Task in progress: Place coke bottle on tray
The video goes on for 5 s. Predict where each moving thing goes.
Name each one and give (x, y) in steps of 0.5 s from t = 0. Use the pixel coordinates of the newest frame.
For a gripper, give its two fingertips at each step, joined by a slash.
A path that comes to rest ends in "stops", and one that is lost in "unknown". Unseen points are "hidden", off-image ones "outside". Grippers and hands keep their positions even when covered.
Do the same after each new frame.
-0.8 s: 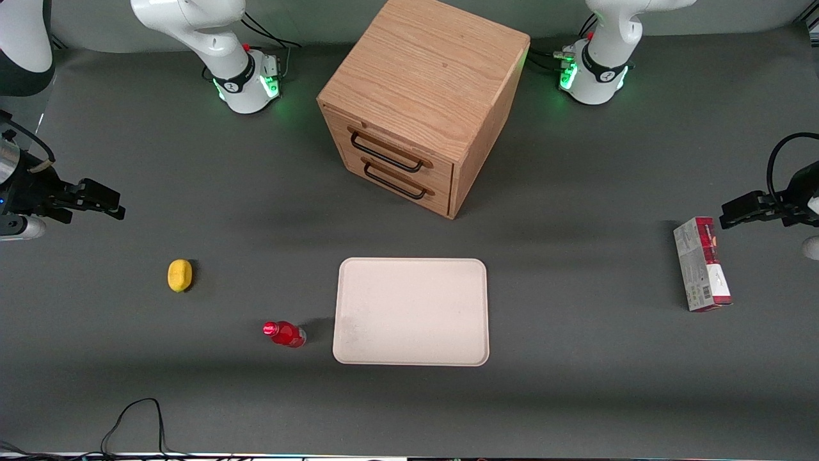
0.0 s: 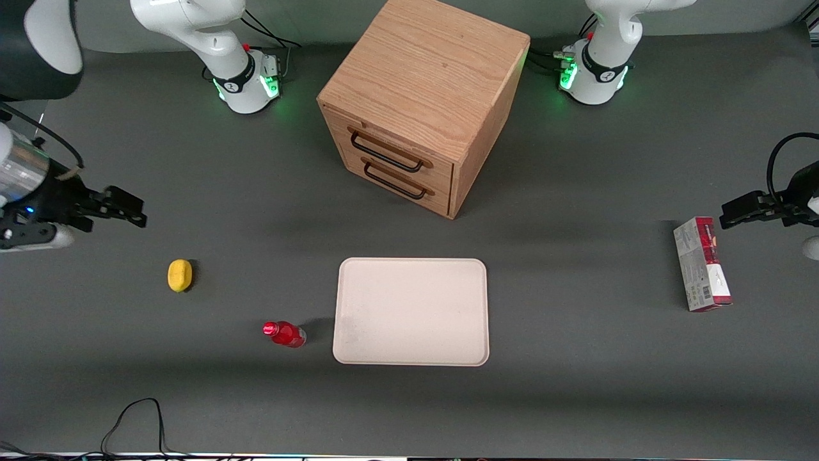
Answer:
red coke bottle: (285, 334) (285, 334) (285, 334) (285, 334) (285, 334) (285, 334) (285, 334) (285, 334) (270, 327) (234, 289) (286, 265)
gripper: (97, 229)/(146, 225) (171, 281)/(222, 274) (206, 308)/(255, 300) (226, 326)/(271, 319) (245, 335)/(286, 329) (257, 334)/(295, 329) (259, 333)/(292, 330) (268, 332)/(282, 331) (250, 324)/(265, 323) (200, 274)/(218, 272) (264, 253)/(282, 248)

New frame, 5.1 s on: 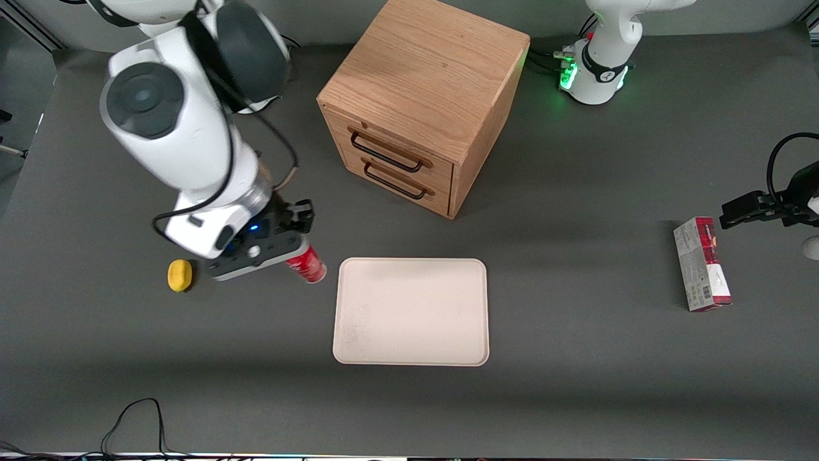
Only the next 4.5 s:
red coke bottle: (302, 260) (325, 291) (344, 315) stops
gripper: (281, 247)/(299, 241) (303, 276)/(320, 270) (331, 314)/(345, 310) (336, 318)/(349, 314) (327, 322)/(357, 312) (300, 311)/(343, 297) (229, 264)/(281, 252) (121, 239)/(173, 232) (81, 222)/(129, 217) (79, 221)/(127, 217)

